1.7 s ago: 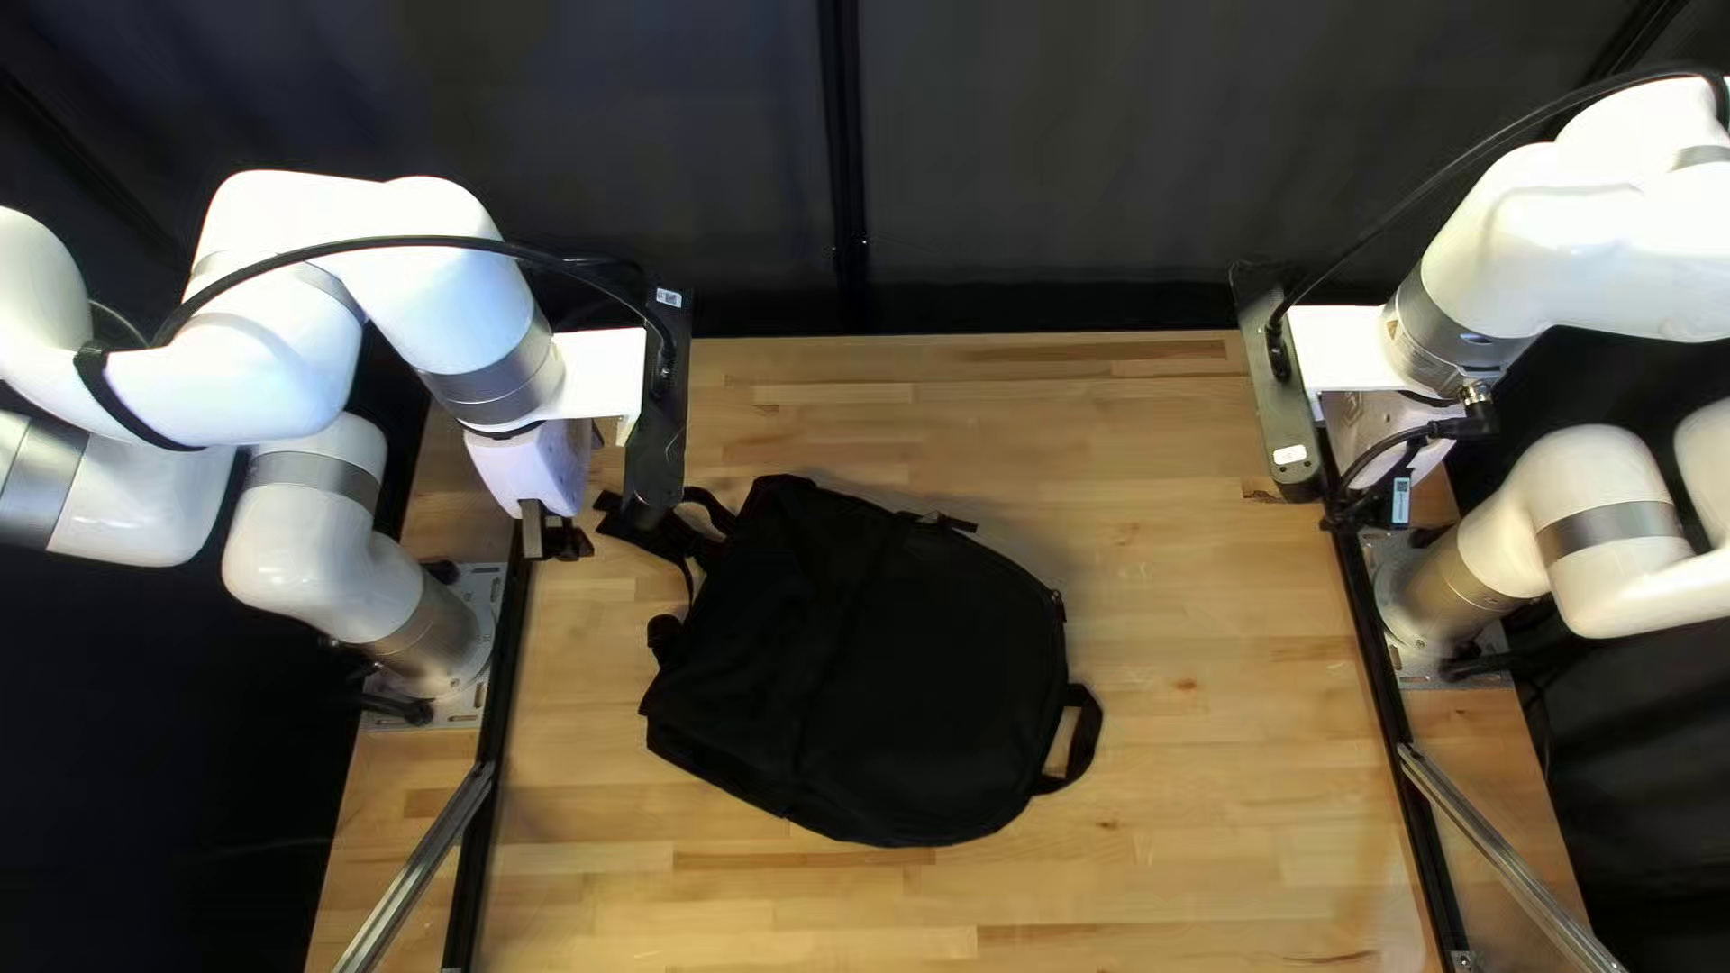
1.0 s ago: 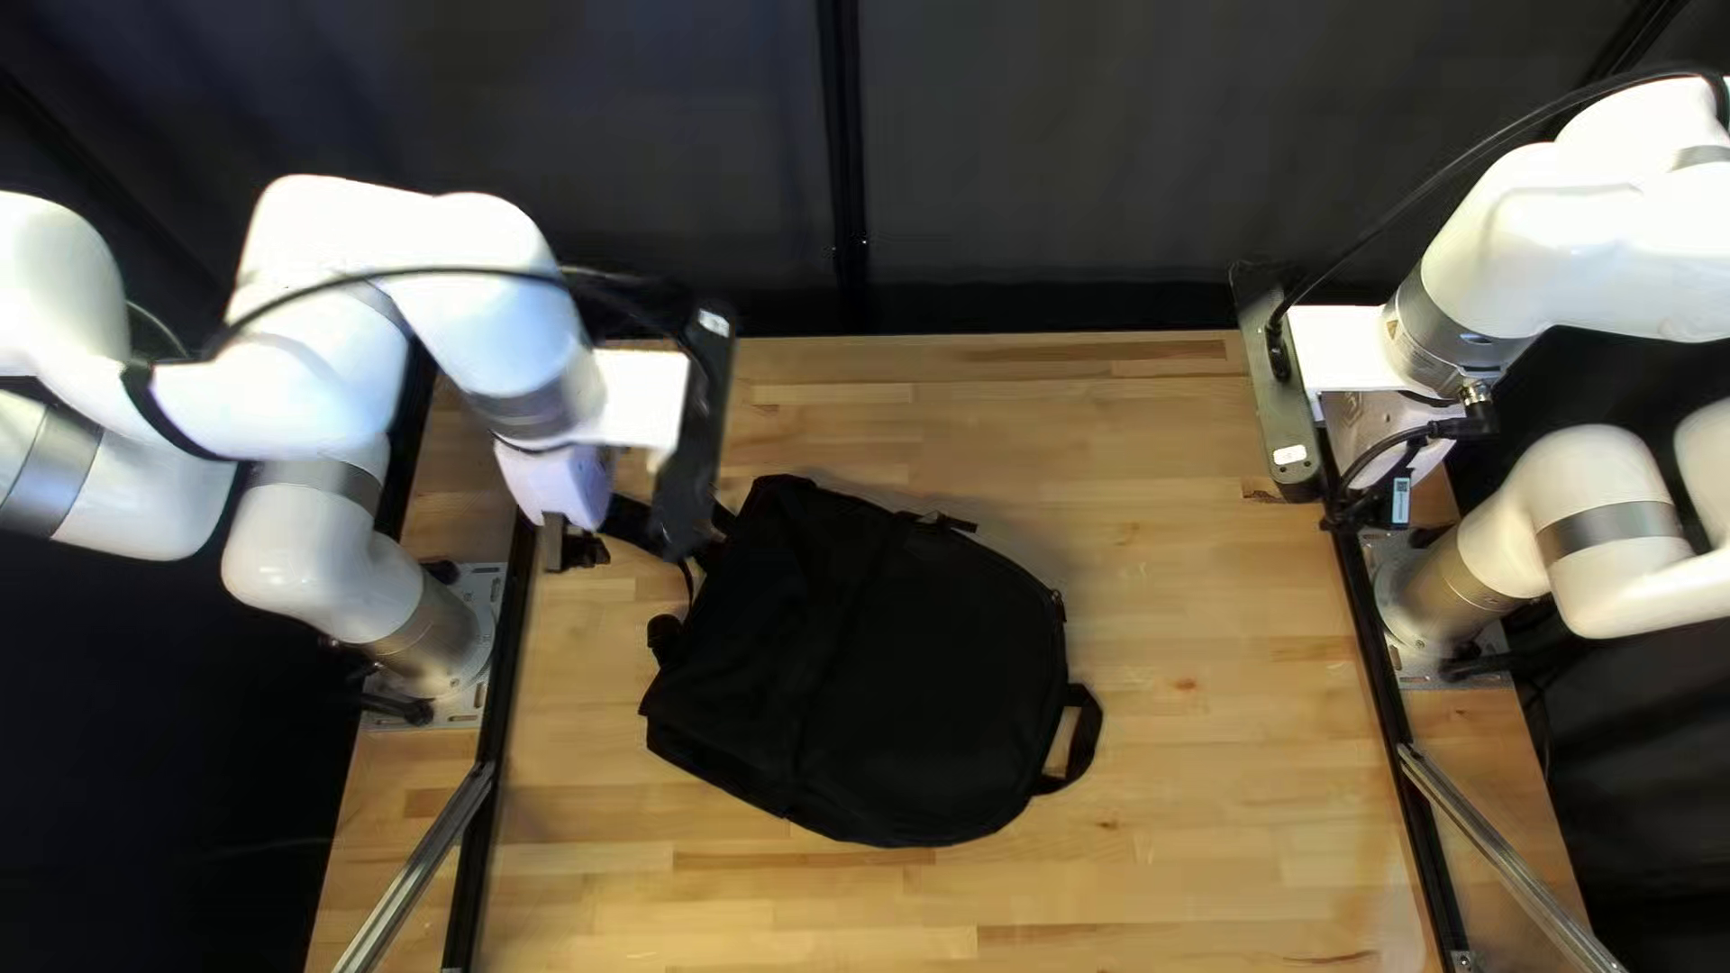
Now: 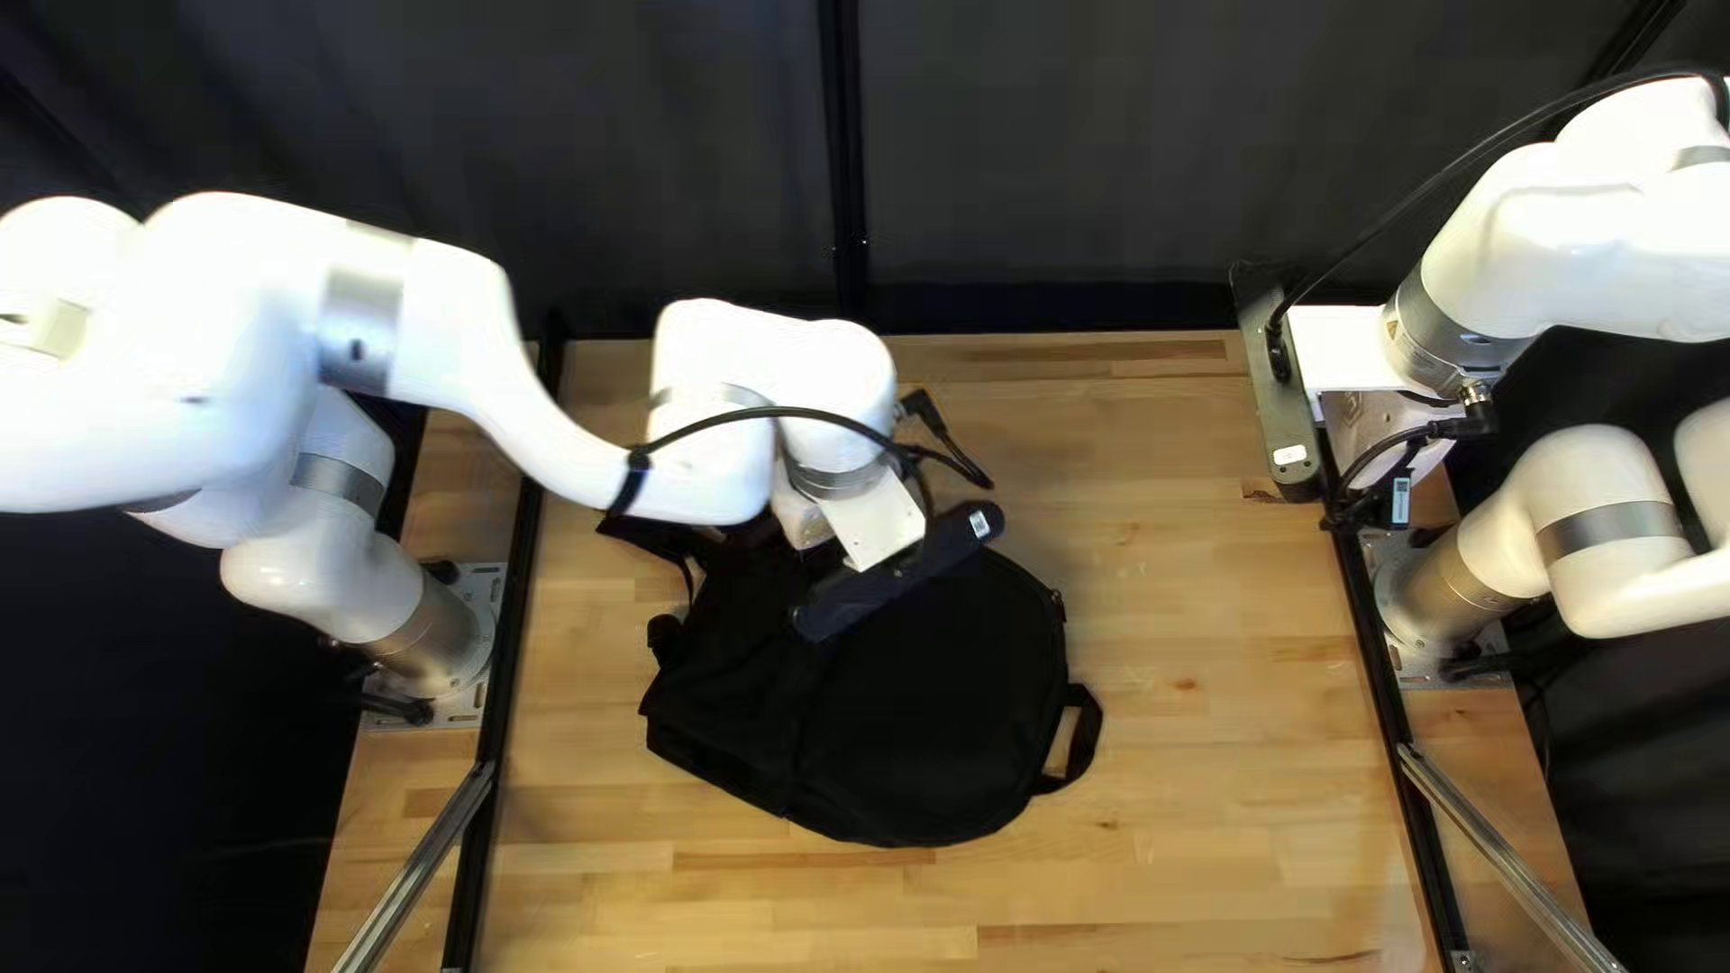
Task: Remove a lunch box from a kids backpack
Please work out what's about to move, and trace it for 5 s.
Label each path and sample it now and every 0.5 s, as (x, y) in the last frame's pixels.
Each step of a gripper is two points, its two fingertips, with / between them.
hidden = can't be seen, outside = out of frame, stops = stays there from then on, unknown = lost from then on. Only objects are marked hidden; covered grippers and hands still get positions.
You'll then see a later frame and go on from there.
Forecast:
robot's left gripper: (874, 504)/(790, 552) (880, 557)/(794, 585) (850, 580)/(849, 580) (842, 569)/(842, 569) (833, 553)/(833, 553) (836, 566)/(836, 566) (840, 568)/(840, 568) (850, 569)/(850, 569) (867, 565)/(867, 565) (851, 568)/(851, 568) (850, 568)/(850, 568)
robot's right gripper: (1338, 517)/(1312, 420) (1338, 517)/(1312, 420) (1338, 517)/(1312, 420) (1338, 517)/(1312, 420) (1338, 517)/(1312, 420) (1268, 555)/(1241, 458) (1180, 567)/(1149, 481) (1178, 569)/(1148, 483) (1121, 566)/(1080, 490) (1100, 561)/(1060, 489) (1046, 524)/(1046, 524)

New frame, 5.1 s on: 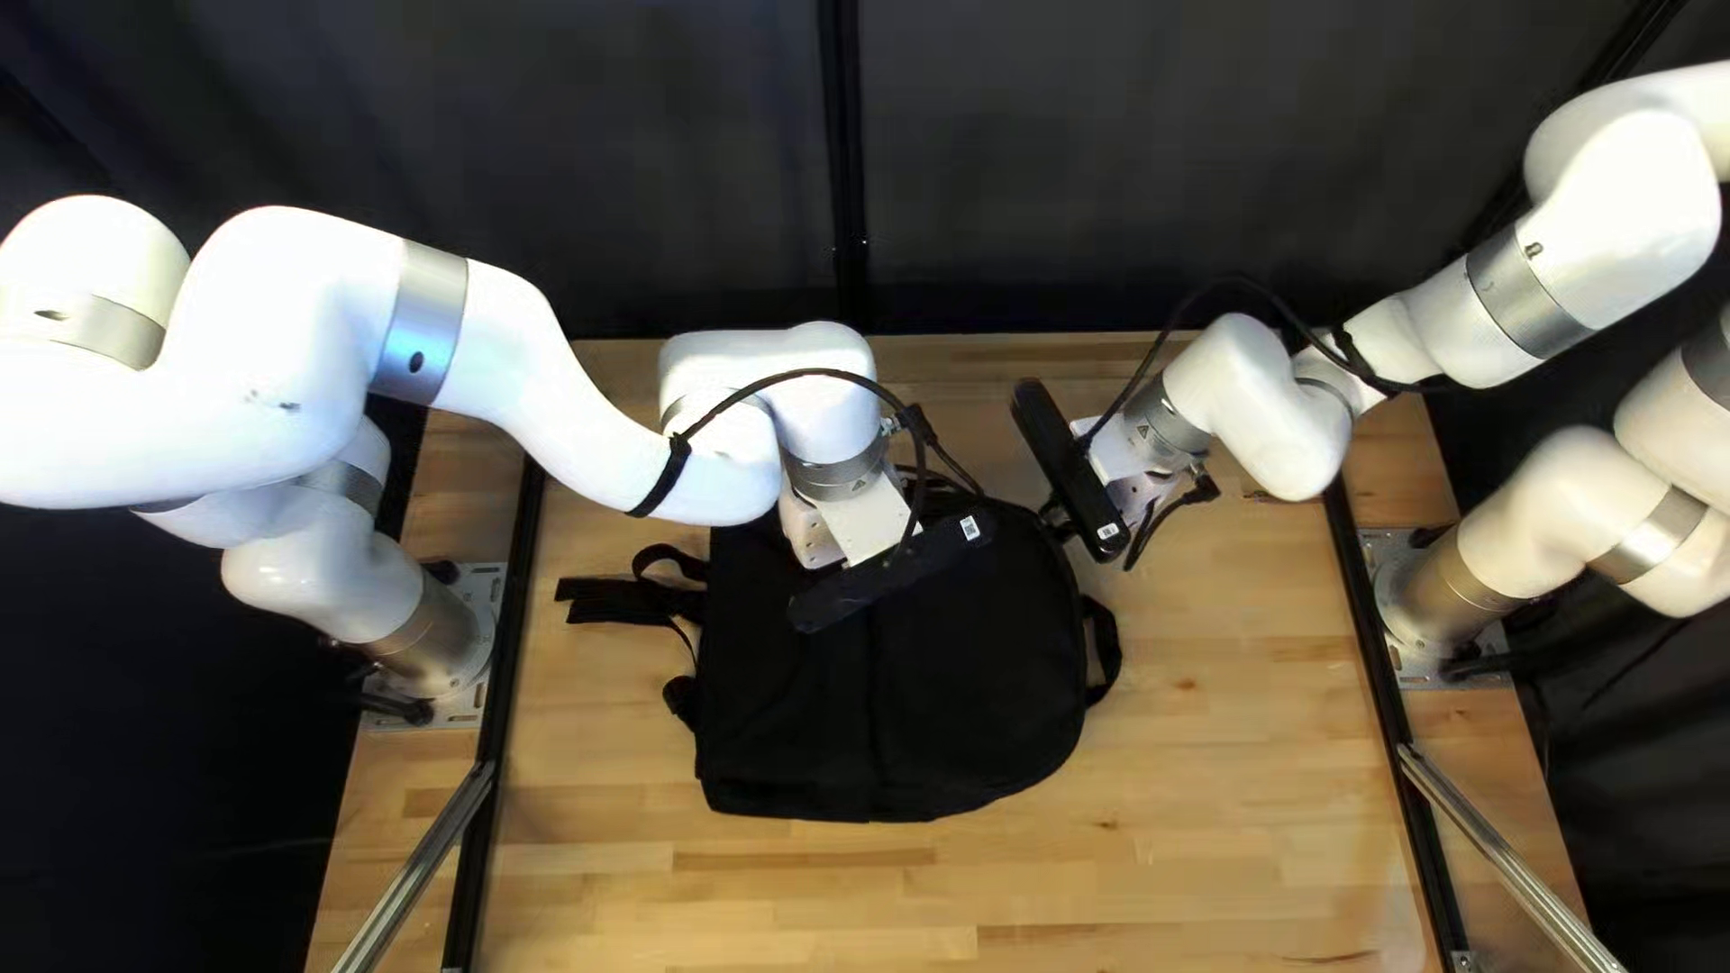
robot's right gripper: (1049, 529)/(1049, 529) (1068, 562)/(1068, 562) (1081, 589)/(1081, 589) (1089, 608)/(1089, 608) (1096, 634)/(1096, 634) (1085, 658)/(1085, 658) (1084, 673)/(1084, 673) (1076, 694)/(1076, 694) (1070, 711)/(1070, 711) (1067, 727)/(1067, 727) (1057, 742)/(1057, 742)

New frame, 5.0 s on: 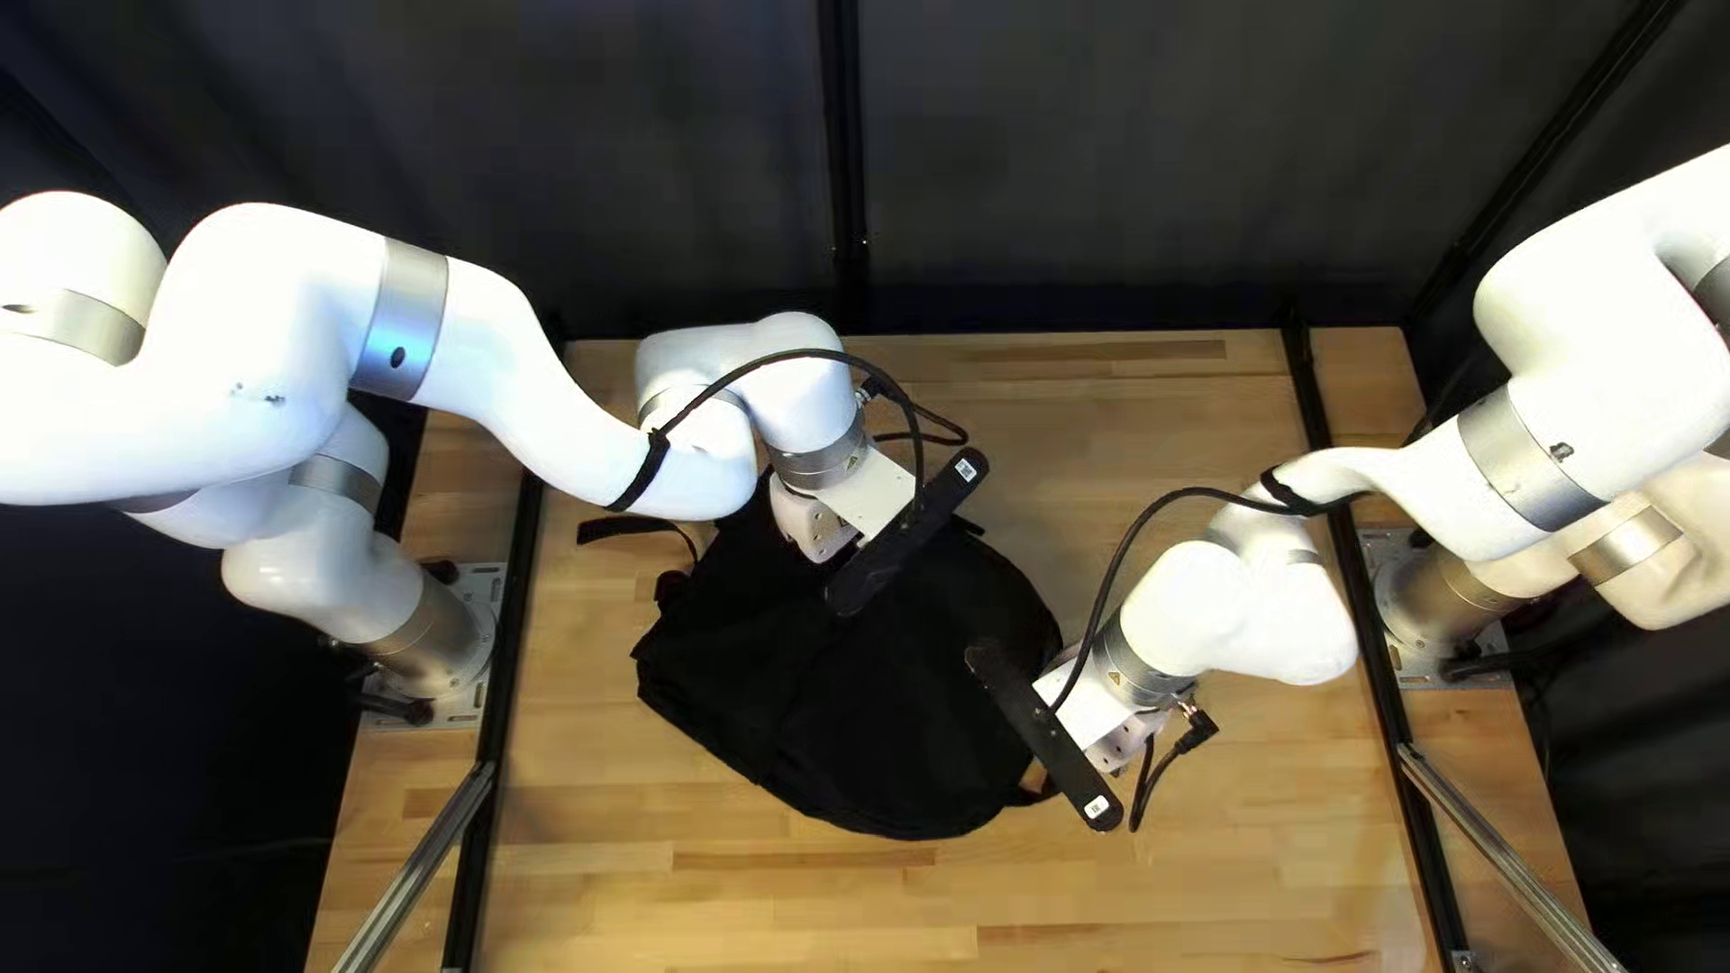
robot's left gripper: (850, 552)/(850, 552) (848, 551)/(848, 551) (877, 512)/(814, 576) (843, 525)/(778, 597) (834, 624)/(761, 708) (871, 719)/(789, 800) (878, 724)/(795, 805) (962, 888)/(859, 925) (998, 896)/(896, 911) (1080, 867)/(978, 869) (1090, 863)/(991, 871)
robot's right gripper: (1057, 742)/(1057, 742) (1049, 753)/(1049, 753) (1070, 804)/(1006, 728) (1124, 777)/(1053, 701) (1129, 690)/(1059, 620) (1115, 644)/(1045, 577) (1115, 646)/(1044, 580) (1113, 642)/(1023, 612) (1087, 609)/(1003, 610) (1068, 622)/(991, 631) (1064, 630)/(986, 641)

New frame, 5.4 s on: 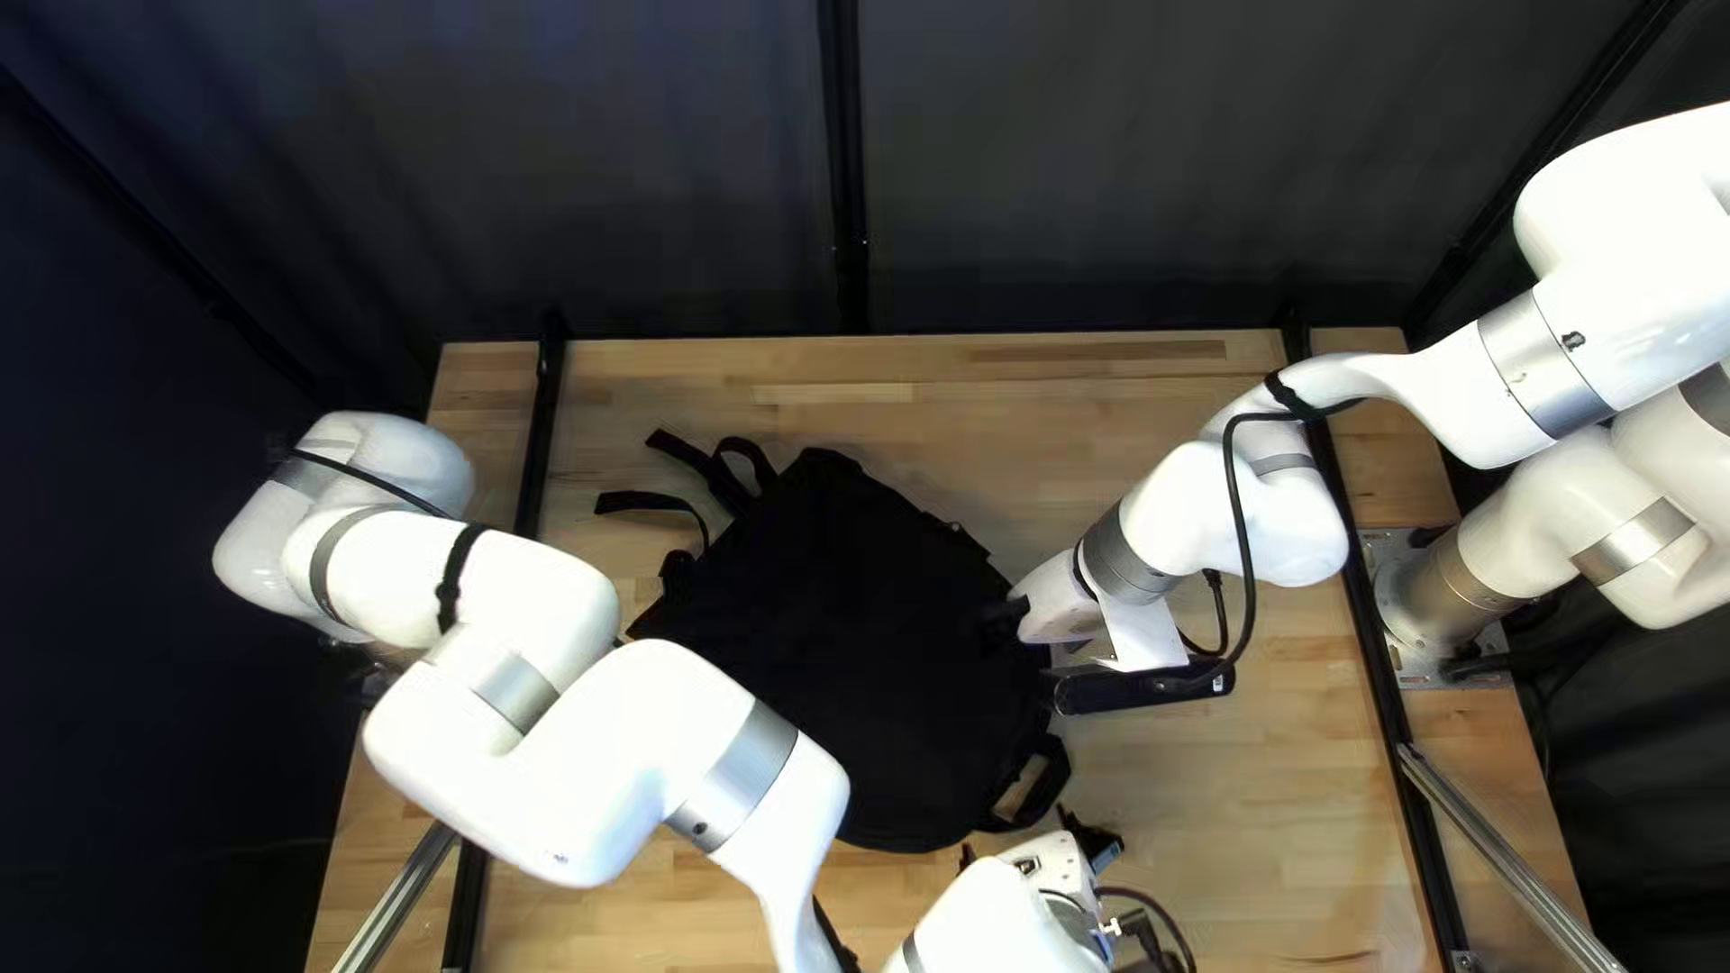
robot's left gripper: (1061, 822)/(973, 859) (1042, 782)/(992, 820) (1012, 797)/(1012, 797) (979, 800)/(979, 800) (893, 810)/(893, 810) (921, 799)/(853, 874) (979, 797)/(904, 861) (938, 783)/(938, 783) (925, 799)/(925, 799) (911, 808)/(911, 808) (912, 811)/(912, 811)

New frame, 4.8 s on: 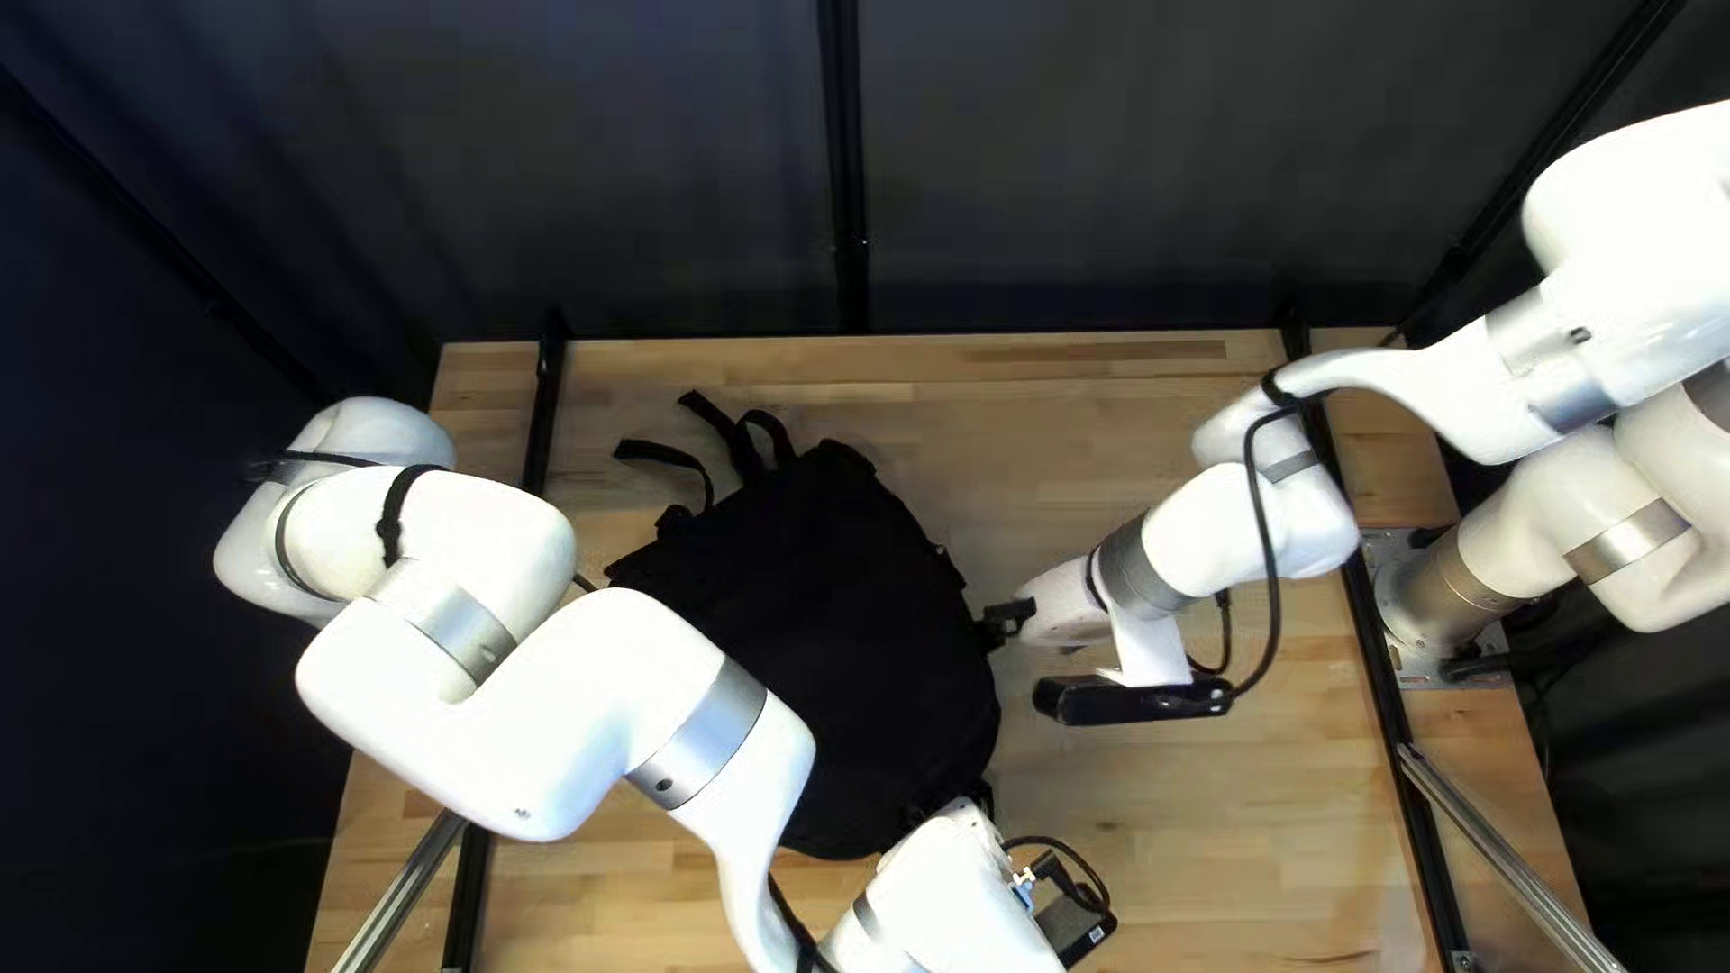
black backpack: (814, 646) (814, 646) (829, 638) (844, 631) (857, 623) (866, 616) (873, 612) (878, 609) (883, 604) (888, 598) (893, 591)
robot's left gripper: (916, 811)/(916, 811) (911, 811)/(911, 811) (906, 811)/(906, 811) (898, 810)/(898, 810) (867, 813)/(867, 813) (848, 815)/(848, 815) (814, 804)/(814, 804) (790, 795)/(790, 795) (779, 778)/(779, 778) (758, 743)/(758, 743) (753, 714)/(753, 714)
robot's right gripper: (1062, 633)/(986, 638) (965, 637)/(965, 637) (982, 634)/(982, 634) (1005, 627)/(1005, 627) (1018, 625)/(1018, 625) (1030, 624)/(1030, 624) (1037, 622)/(1037, 622) stops

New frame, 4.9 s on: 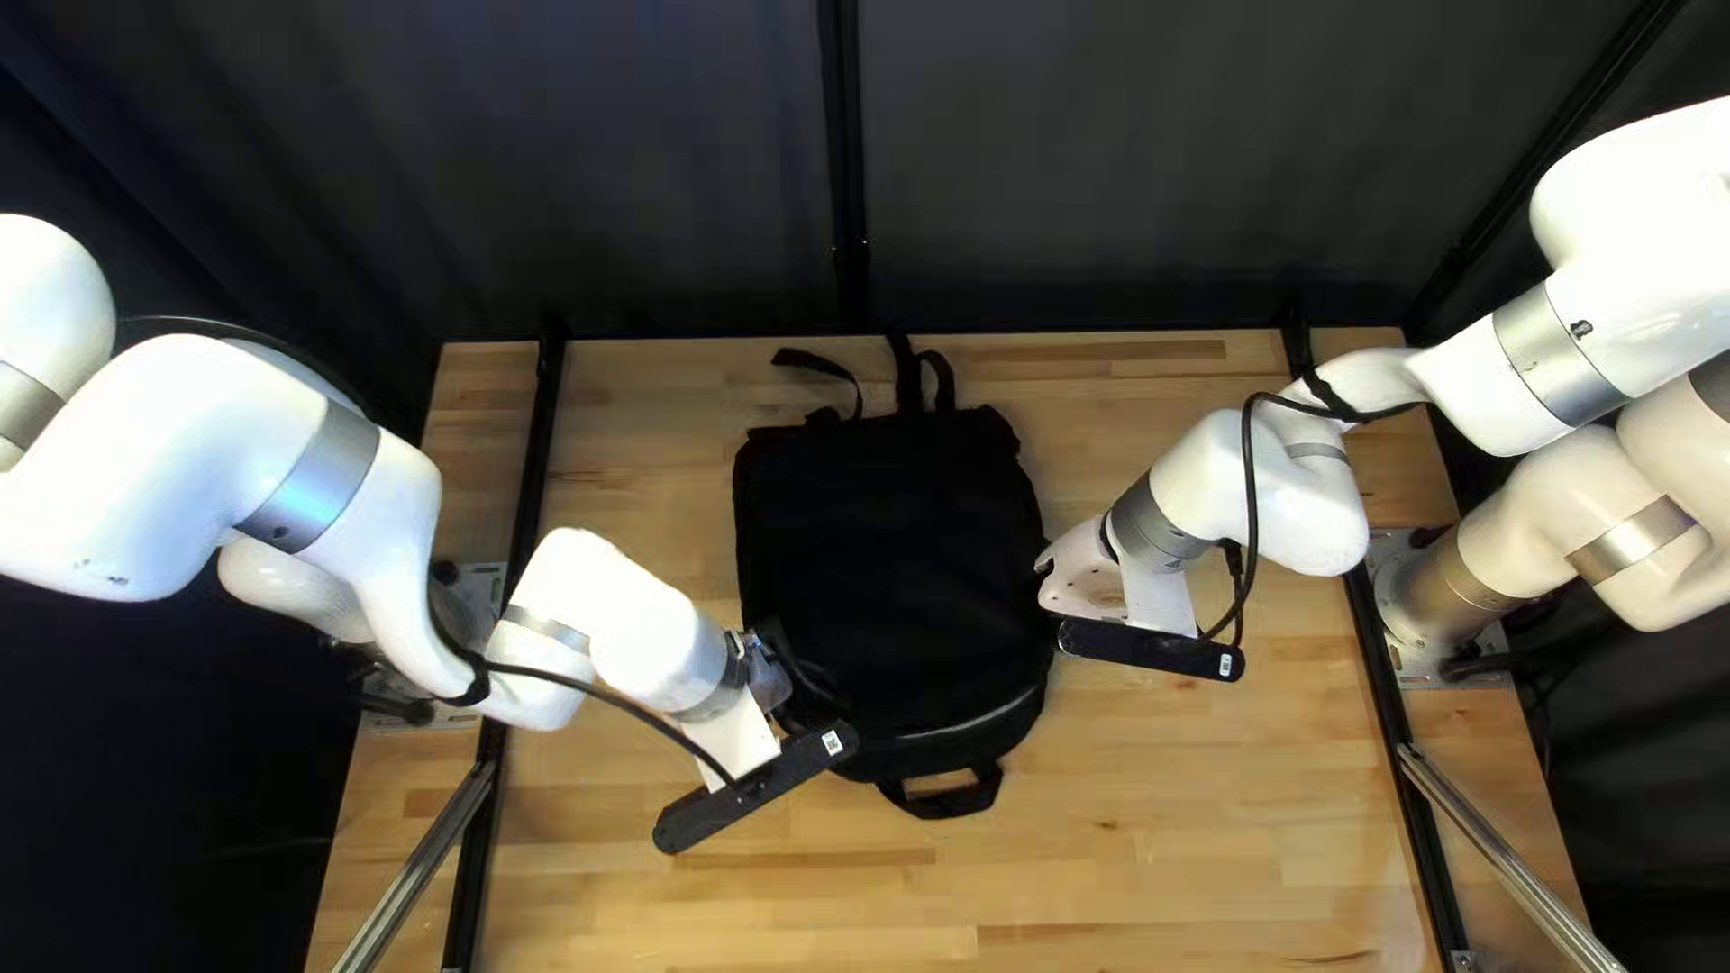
black backpack: (892, 592) (897, 586) (903, 581) (903, 583) (901, 584) (898, 584) (898, 584) (899, 586) (900, 587) (906, 589) (945, 595)
robot's left gripper: (751, 718)/(751, 718) (754, 699)/(754, 699) (745, 678)/(745, 678) (781, 654)/(700, 699) (807, 725)/(726, 778) (828, 720)/(746, 776) (864, 683)/(799, 754) (847, 658)/(809, 743) (834, 671)/(834, 671) (852, 653)/(852, 653) (918, 652)/(918, 652)
robot's right gripper: (1045, 624)/(1045, 624) (1047, 624)/(1047, 624) (1044, 623)/(1044, 623) (1044, 620)/(1044, 620) (1039, 622)/(1039, 622) (1034, 623)/(1034, 623) (1035, 624)/(1035, 624) (1038, 626)/(1038, 626) (1037, 627)/(1037, 627) (1089, 634)/(1011, 624) (1167, 657)/(1071, 647)

